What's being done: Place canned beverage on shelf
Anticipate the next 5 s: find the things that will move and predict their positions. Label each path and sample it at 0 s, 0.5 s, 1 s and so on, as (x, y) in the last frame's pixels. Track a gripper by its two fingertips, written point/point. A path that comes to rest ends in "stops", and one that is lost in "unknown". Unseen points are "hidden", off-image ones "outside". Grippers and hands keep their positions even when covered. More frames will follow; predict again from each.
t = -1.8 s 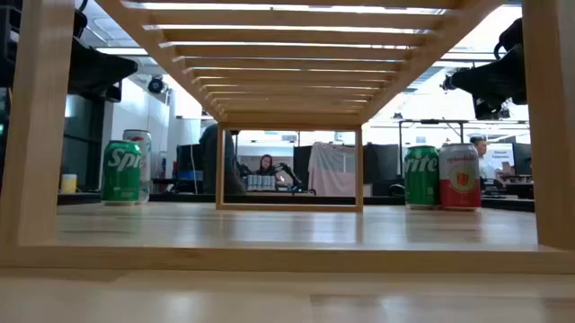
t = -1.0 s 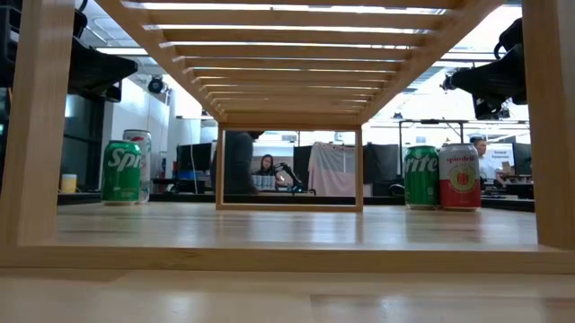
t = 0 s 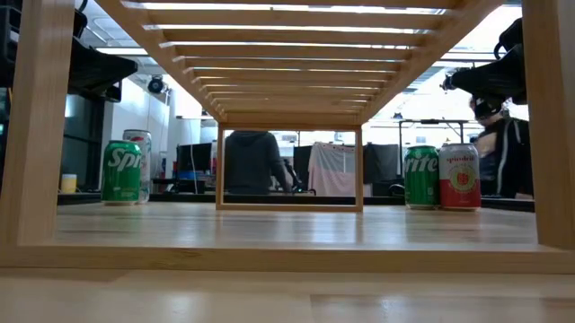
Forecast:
right gripper: (451, 80)/(454, 82) (451, 80)/(454, 82) (451, 80)/(454, 82) (451, 80)/(454, 82) (451, 80)/(454, 82) (451, 80)/(454, 82) (451, 80)/(454, 82) (458, 55)/(461, 57) (463, 37)/(467, 38) (458, 24)/(495, 25) (451, 64)/(487, 67)

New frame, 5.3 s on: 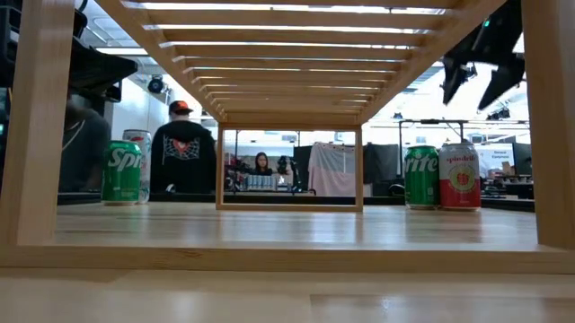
white and red Spindrift can: (460, 177) (460, 177) (460, 177) (461, 162) (438, 69) (402, 59) (367, 48) (351, 46) stops
right gripper: (445, 104)/(480, 109) (442, 142)/(472, 141) (444, 159)/(473, 151) (448, 142)/(473, 133) (429, 43)/(455, 38) (392, 37)/(418, 34) (355, 31)/(380, 29) (339, 30)/(365, 29) stops

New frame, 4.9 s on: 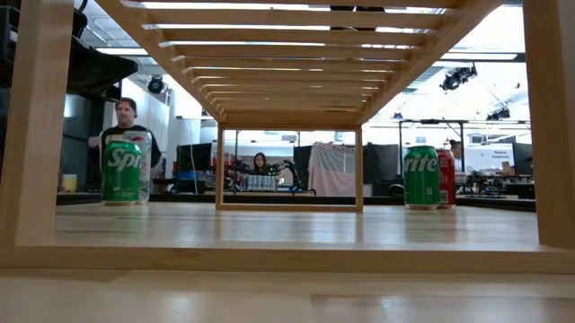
left gripper: (137, 66)/(135, 69) (137, 66)/(135, 69) (137, 66)/(135, 69) (137, 66)/(135, 69) (137, 66)/(135, 69) (137, 66)/(135, 69) (137, 66)/(135, 69) (136, 60)/(134, 64) (134, 47)/(132, 51) (130, 33)/(132, 39) (119, 13)/(138, 27)
right gripper: (337, 32)/(363, 31) (336, 33)/(362, 32) (334, 35)/(361, 34) (332, 36)/(360, 35) (320, 24)/(365, 24) outside outside outside outside outside outside

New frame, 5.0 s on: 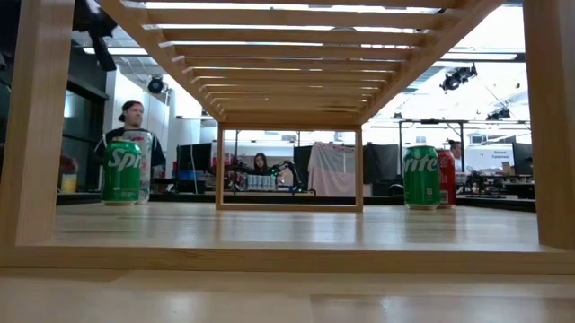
green Sprite can: (121, 173) (121, 173) (121, 173) (122, 173) (124, 173) (128, 172) (128, 173) (130, 173) (130, 173) (131, 173) (150, 141)
left gripper: (119, 13)/(138, 27) (113, 38)/(146, 64) (112, 103)/(148, 98) (104, 137)/(139, 131) (108, 149)/(141, 143) (113, 148)/(148, 142) (109, 145)/(145, 140) (112, 150)/(148, 147) (113, 153)/(149, 153) (114, 153)/(148, 153) (134, 123)/(167, 122)

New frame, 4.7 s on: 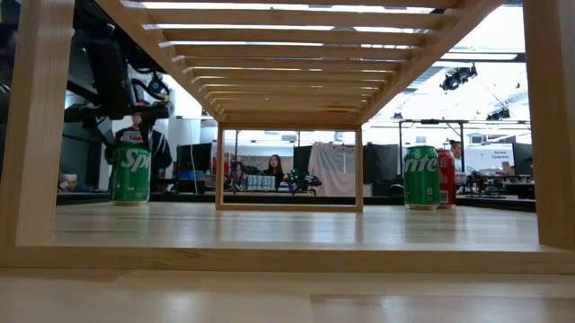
green Sprite can: (131, 173) (162, 119) (193, 65) (225, 11) (263, 20) (301, 30) (309, 35) stops
left gripper: (115, 153)/(148, 153) (146, 102)/(180, 102) (177, 51)/(211, 51) (208, 0)/(243, 0) (246, 4)/(279, 6) (284, 8)/(316, 11) (291, 13)/(323, 17) (289, 15)/(322, 18) (280, 15)/(320, 19) (277, 17)/(309, 22) (280, 20)/(295, 25)

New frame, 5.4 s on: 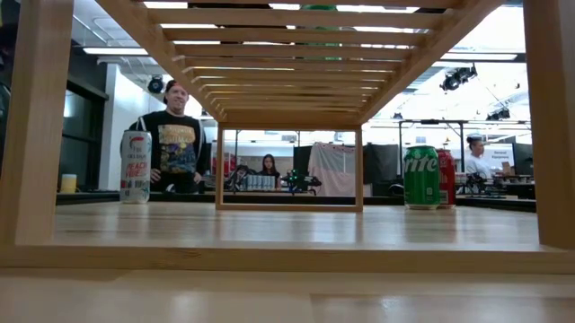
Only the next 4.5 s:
green Sprite can: (318, 38) (329, 38) (337, 38) (343, 38) stops
left gripper: (291, 22)/(301, 26) (303, 22)/(311, 26) (312, 22)/(319, 26) (318, 22)/(325, 26) outside outside outside outside outside outside

